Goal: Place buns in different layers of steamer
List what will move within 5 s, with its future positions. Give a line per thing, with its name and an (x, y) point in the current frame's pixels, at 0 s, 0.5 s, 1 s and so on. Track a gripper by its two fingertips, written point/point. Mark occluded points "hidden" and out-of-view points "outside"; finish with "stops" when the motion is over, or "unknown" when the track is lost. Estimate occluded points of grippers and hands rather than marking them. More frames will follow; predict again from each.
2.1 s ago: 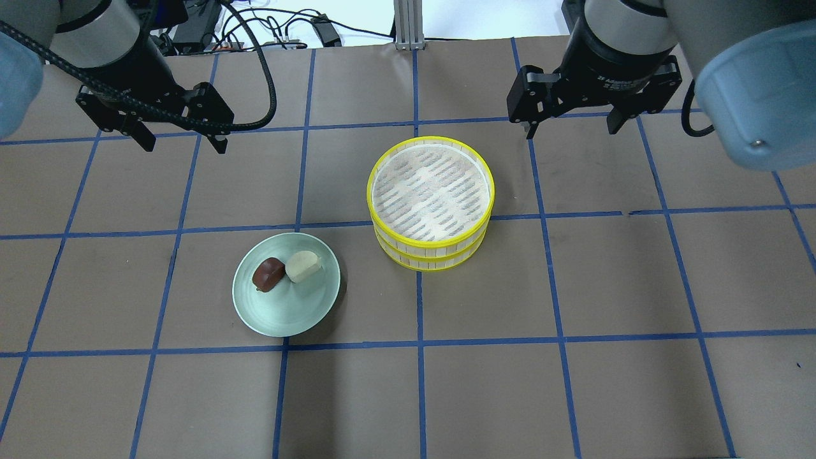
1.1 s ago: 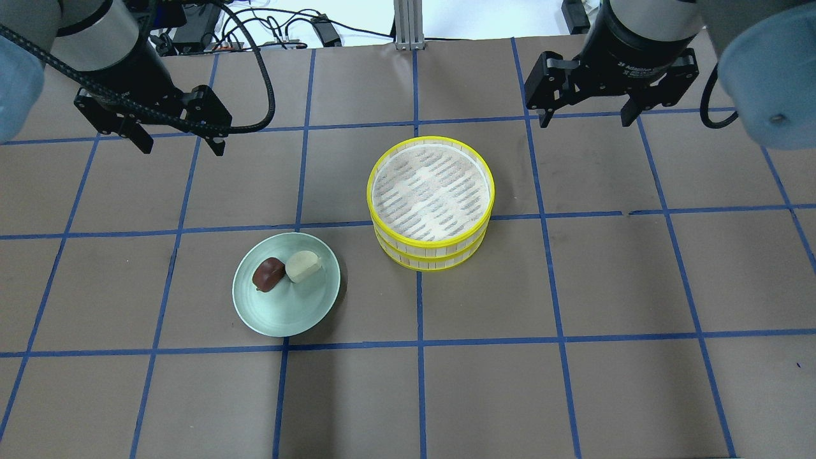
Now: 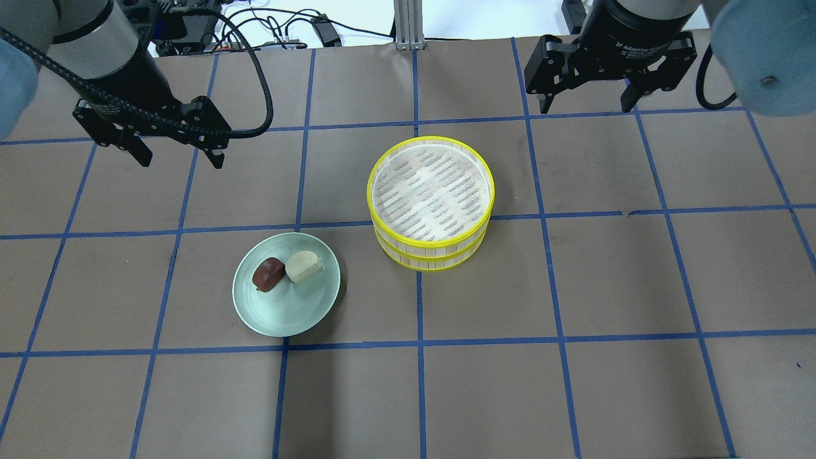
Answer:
white bun: (303, 265) (303, 265) (303, 265) (303, 265) (303, 265) (303, 265) (303, 265) (300, 265) (291, 253) (293, 225) (311, 191)
yellow-rimmed steamer layer: (431, 198) (431, 198) (431, 198) (431, 198) (431, 198) (428, 198) (432, 194) (457, 190) (514, 189) (553, 191) (556, 192)
robot's left gripper: (154, 164)/(220, 165) (185, 211)/(244, 211) (223, 244)/(273, 245) (243, 248)/(286, 256) (270, 246)/(307, 257) (281, 243)/(316, 258) (283, 243)/(316, 260) (286, 247)/(313, 262) (291, 249)/(296, 252) (287, 217)/(290, 219) (312, 180)/(314, 181)
robot's right gripper: (546, 107)/(620, 106) (541, 114)/(612, 113) (492, 136)/(551, 139) (475, 169)/(528, 172) (475, 184)/(518, 187) (485, 192)/(495, 193) (492, 190)/(496, 190) (520, 181)/(525, 182) (594, 171)/(600, 171) (625, 171)/(631, 170) (626, 173)/(631, 172)

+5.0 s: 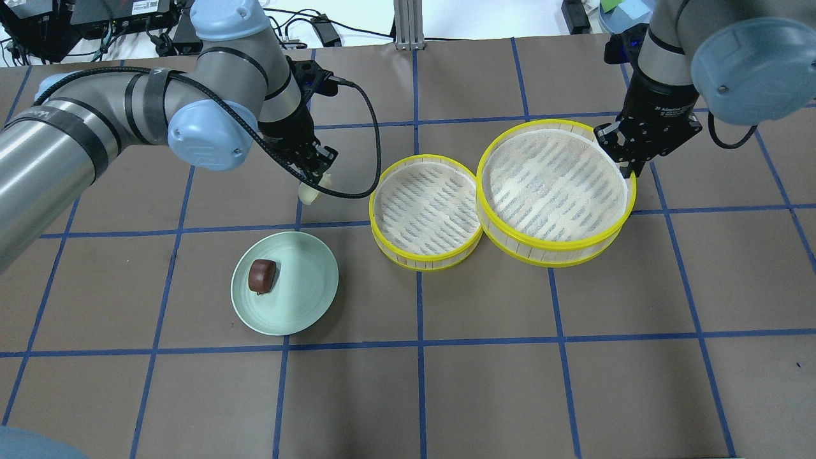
white bun: (312, 189) (384, 172) (413, 174) (437, 179) (451, 182) hidden hidden hidden hidden hidden hidden
brown bun: (261, 275) (261, 275) (261, 275) (261, 275) (261, 275) (261, 275) (261, 275) (261, 275) (261, 275) (260, 276) (264, 257)
yellow-rimmed steamer layer: (556, 193) (555, 194) (554, 192) (553, 190) (539, 186) (482, 184) (434, 186) (429, 190) (426, 193) stops
robot's left gripper: (316, 178)/(318, 179) (383, 159)/(385, 159) (420, 165)/(424, 165) (379, 162)/(415, 170) (281, 172)/(329, 180) (228, 215)/(276, 219) (231, 257)/(276, 264) (239, 271)/(281, 278) (241, 278)/(283, 285) (245, 281)/(283, 287) (267, 276)/(278, 277)
robot's right gripper: (626, 173)/(631, 172) (625, 174)/(630, 173) (624, 174)/(629, 173) (624, 172)/(629, 172) (617, 170)/(622, 169) (543, 171)/(548, 171) (493, 184)/(498, 184) (491, 188)/(495, 188) (489, 192)/(493, 192) stops

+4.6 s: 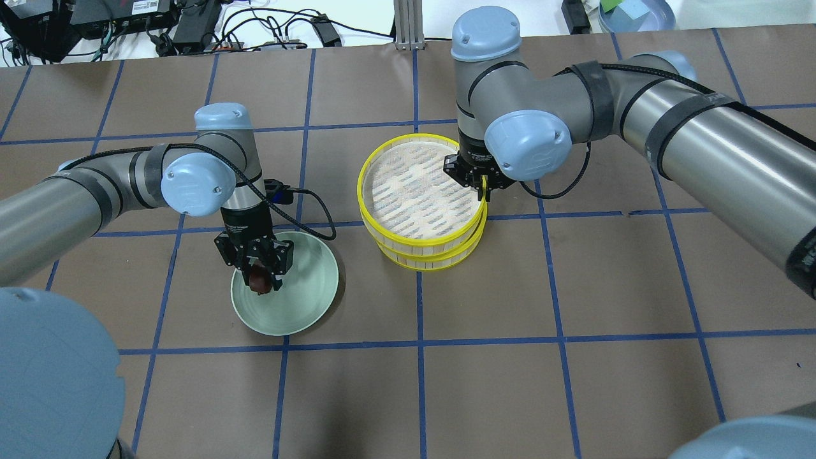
brown bun: (260, 277) (265, 252) (269, 227) (262, 205) (255, 186) (259, 169) (307, 156) (358, 150) (395, 159) (400, 176) (431, 197)
robot's left gripper: (248, 282)/(281, 287) (274, 268)/(284, 268) (275, 233)/(281, 234) (255, 210)/(261, 210) (242, 190)/(247, 190) (257, 175)/(263, 175) (301, 163)/(308, 162) (362, 153)/(368, 150) (398, 165)/(404, 163) (380, 170)/(420, 153) (366, 173)/(416, 154)
robot's right gripper: (483, 195)/(488, 195) (485, 189)/(489, 189) (488, 189)/(493, 189) (489, 190)/(493, 191) (488, 194)/(493, 194) (485, 192)/(497, 192) (497, 143)/(556, 146) (549, 149)/(627, 148) (572, 145)/(648, 137) (579, 97)/(657, 96) (550, 116)/(624, 119)

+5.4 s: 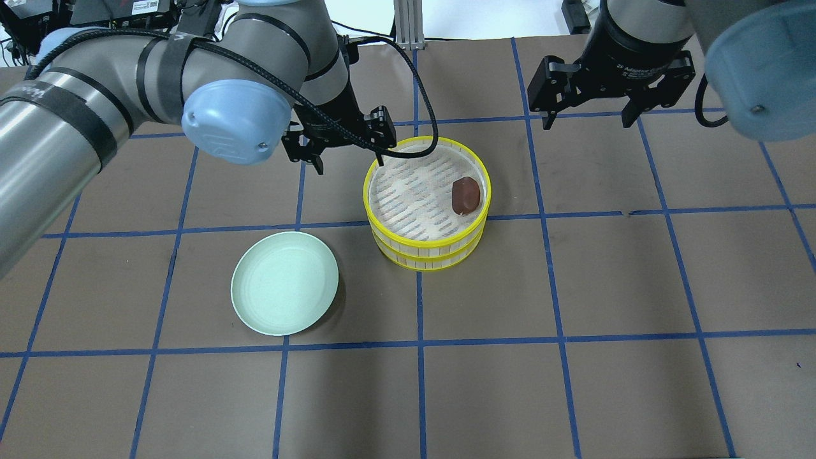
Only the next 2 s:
robot's left gripper: (324, 169)/(378, 161) (236, 148)/(298, 147) (190, 149)/(257, 149) (181, 154)/(249, 151) (177, 170)/(246, 166)
robot's right gripper: (548, 123)/(621, 122) (548, 139)/(621, 139) (556, 138)/(631, 137) (562, 140)/(638, 139) (563, 141)/(639, 140)

